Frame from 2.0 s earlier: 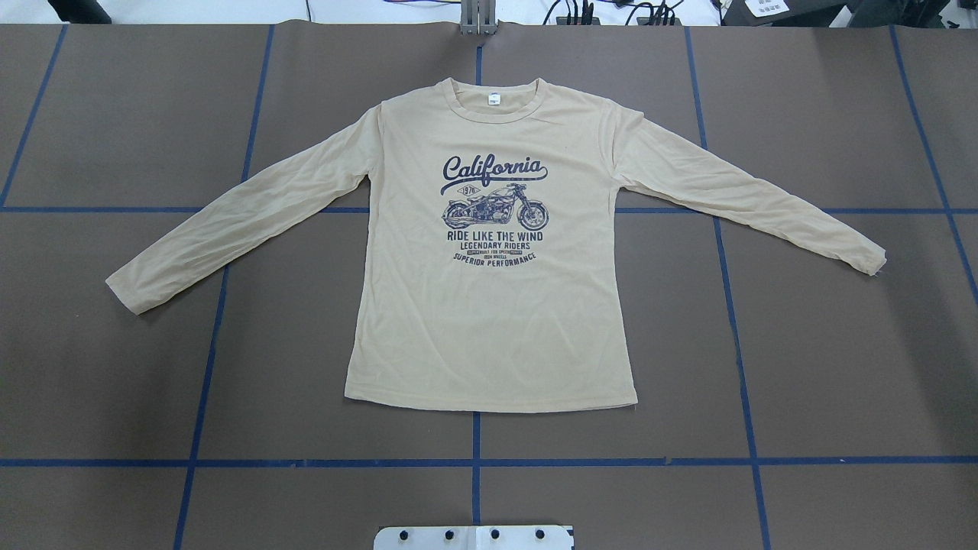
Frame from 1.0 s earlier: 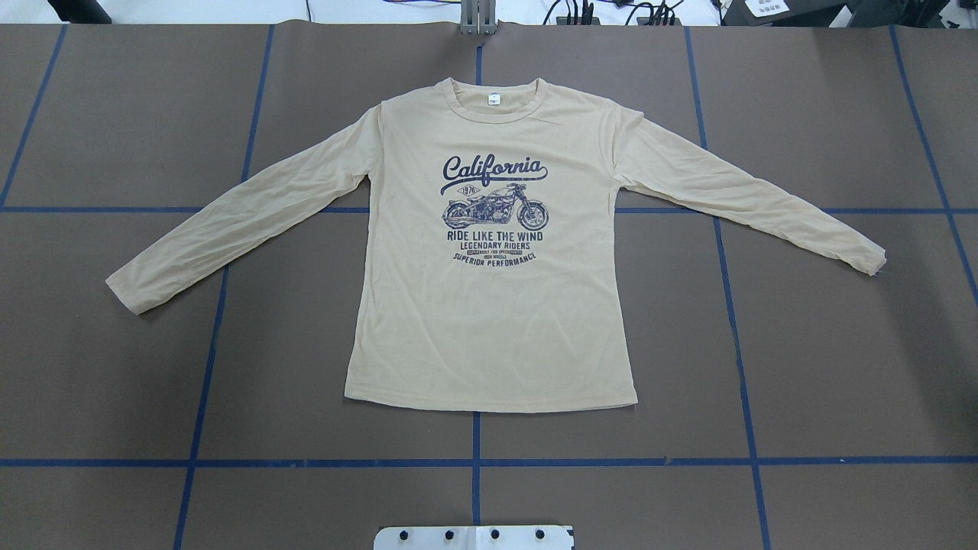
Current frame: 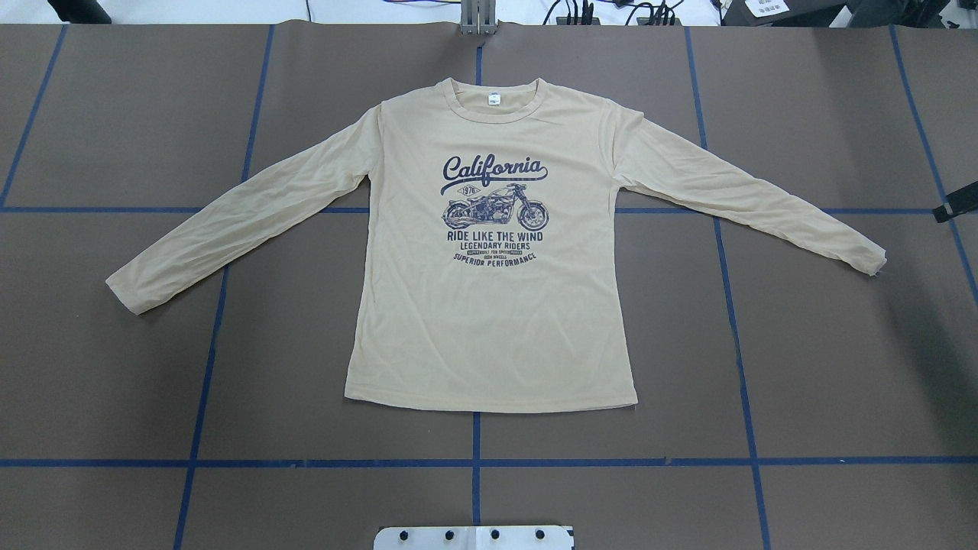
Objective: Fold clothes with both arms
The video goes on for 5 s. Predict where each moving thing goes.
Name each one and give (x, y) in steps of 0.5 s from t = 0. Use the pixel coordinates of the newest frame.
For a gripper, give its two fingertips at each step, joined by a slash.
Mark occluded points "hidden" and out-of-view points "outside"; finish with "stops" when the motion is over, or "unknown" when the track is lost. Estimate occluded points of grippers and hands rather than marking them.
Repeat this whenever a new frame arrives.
robot's right gripper: (940, 217)/outside (878, 239)/(925, 229) (860, 251)/(906, 240) (854, 254)/(895, 244) (855, 256)/(890, 248) (857, 258)/(891, 250) (862, 257)/(881, 253) (865, 251)/(867, 251) (858, 224)/(860, 223) (840, 129)/(842, 129) (738, 24)/(740, 25)

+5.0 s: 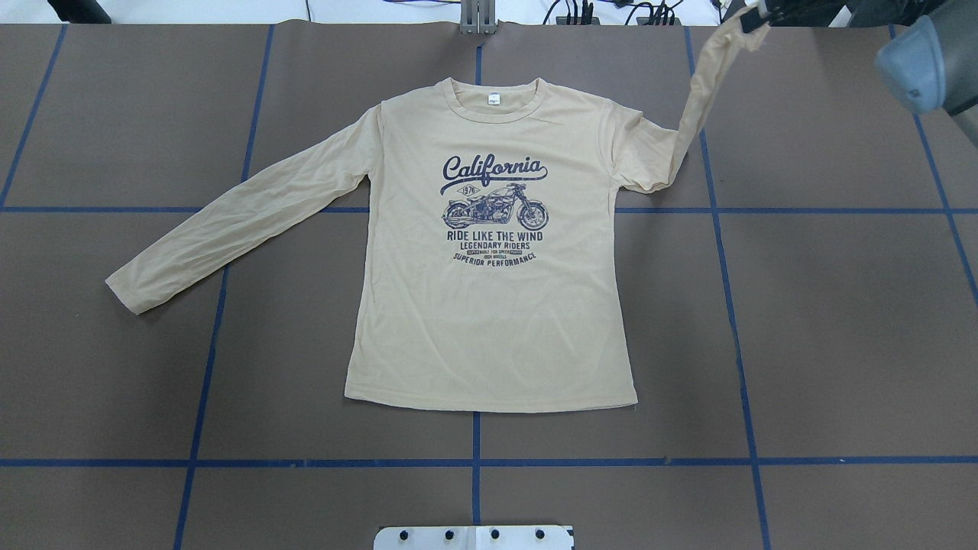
cream long-sleeve shirt: (481, 234) (471, 235) (464, 240) stops
robot's left gripper: outside outside outside outside outside outside outside outside/(37, 155) (87, 256)/(143, 243) (101, 285)/(157, 271) (97, 291)/(151, 279)
robot's right gripper: (729, 21)/(732, 21) outside (489, 37)/(492, 37) (455, 69)/(458, 69) (400, 104)/(404, 103) (355, 106)/(403, 92) (365, 103)/(425, 94) (465, 106)/(527, 102) (606, 128)/(672, 117) (720, 142)/(787, 131) (741, 154)/(808, 143)

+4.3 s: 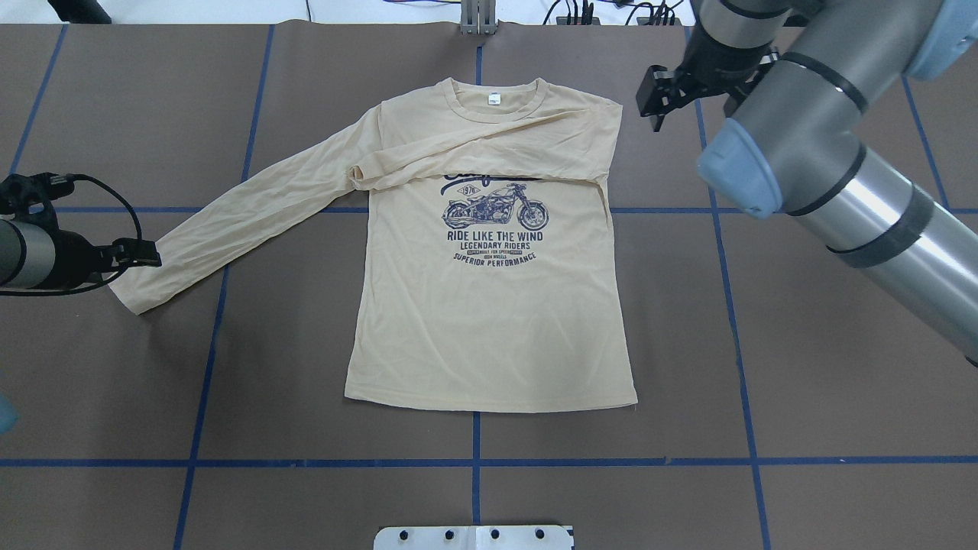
robot's left gripper: (103, 281)/(158, 267) (97, 290)/(152, 277) (95, 294)/(147, 282) (98, 295)/(143, 285) (108, 293)/(138, 287) (111, 293)/(137, 287) (120, 291)/(132, 288) (131, 289)/(131, 289) (148, 274)/(148, 274) (154, 193)/(155, 193) (235, 81)/(235, 80)
robot's right gripper: (694, 134)/(762, 123) (739, 152)/(806, 142) (743, 156)/(810, 145) (743, 156)/(811, 146) (743, 156)/(810, 146) (743, 156)/(810, 145) (743, 156)/(810, 145) (745, 156)/(812, 145) (768, 162)/(835, 152) (824, 175)/(891, 160) (879, 217)/(947, 200)

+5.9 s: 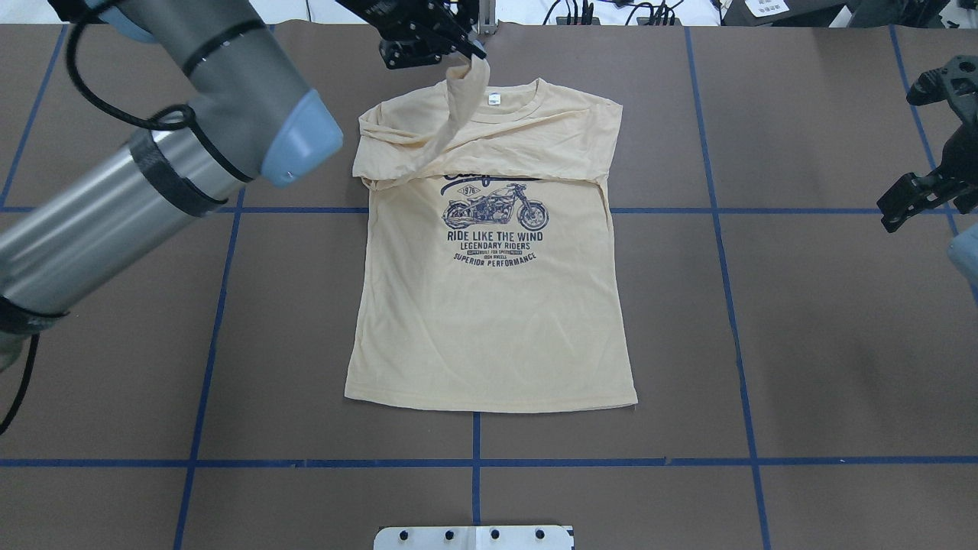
robot's left gripper: (475, 52)/(475, 51) (529, 105)/(530, 104) (536, 139)/(537, 139) (553, 174)/(555, 173) (545, 181)/(582, 154) (496, 199)/(543, 165) (393, 229)/(445, 204) (348, 234)/(405, 214) stops
robot's right gripper: (890, 227)/(957, 209) (889, 226)/(956, 209) (887, 226)/(954, 210) (883, 224)/(950, 208) (872, 227)/(937, 212) (835, 216)/(893, 206) (716, 240)/(773, 239) (628, 321)/(683, 323) (605, 370)/(661, 370) (603, 385)/(650, 383) (604, 394)/(643, 392)

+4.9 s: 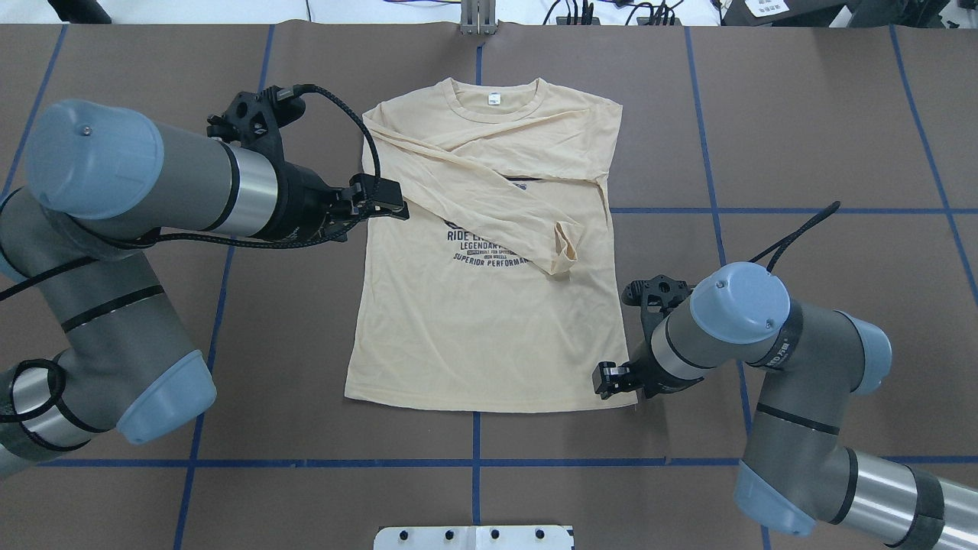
robot's left gripper: (348, 232)/(405, 211) (348, 231)/(404, 211) (348, 233)/(405, 212) (343, 250)/(399, 230) (340, 342)/(395, 328) (328, 388)/(378, 378) (326, 391)/(371, 383) (335, 390)/(367, 384) (342, 392)/(365, 388) (354, 390)/(359, 390) (360, 383)/(361, 383)
robot's right gripper: (603, 393)/(645, 391) (610, 395)/(635, 394) (620, 395)/(621, 395) (619, 388)/(620, 388) (616, 377)/(617, 377) (615, 373)/(616, 373) (617, 368)/(618, 369) (618, 365)/(619, 365) stops

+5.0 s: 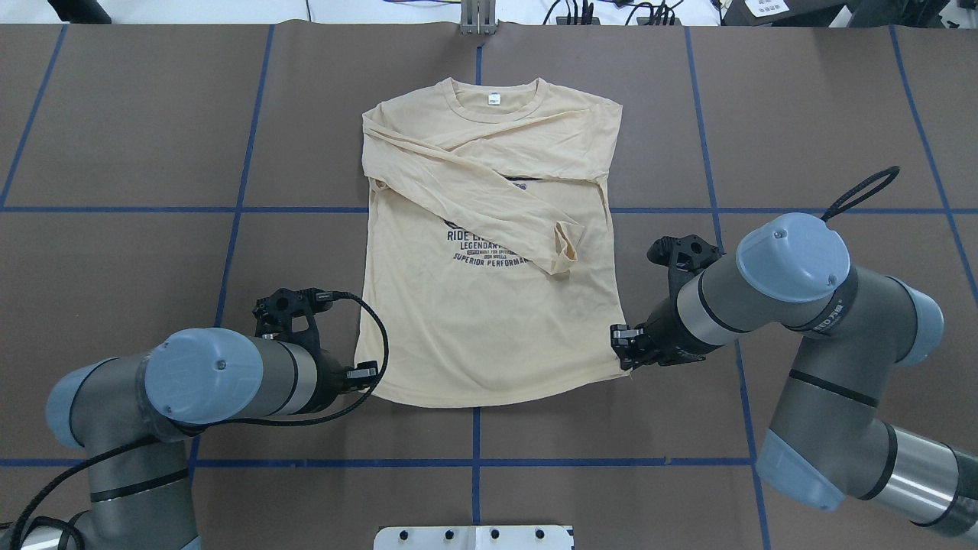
cream long-sleeve shirt: (491, 244) (496, 262) (501, 282) (502, 288) (501, 246) (500, 227) (498, 217) stops
robot's left gripper: (360, 383)/(361, 383) (349, 387)/(350, 387) (340, 446)/(341, 446) (357, 460)/(358, 459) (347, 311)/(348, 311) (347, 208)/(348, 207) (345, 172)/(346, 172) (355, 167)/(356, 167) (368, 168)/(369, 168) stops
robot's right gripper: (624, 364)/(625, 364) (654, 383)/(655, 384) (673, 434)/(675, 434) (673, 396)/(674, 396) (650, 293)/(651, 293) (642, 190)/(643, 191) (636, 147)/(637, 147) (618, 135)/(619, 135) (605, 150)/(606, 150) stops

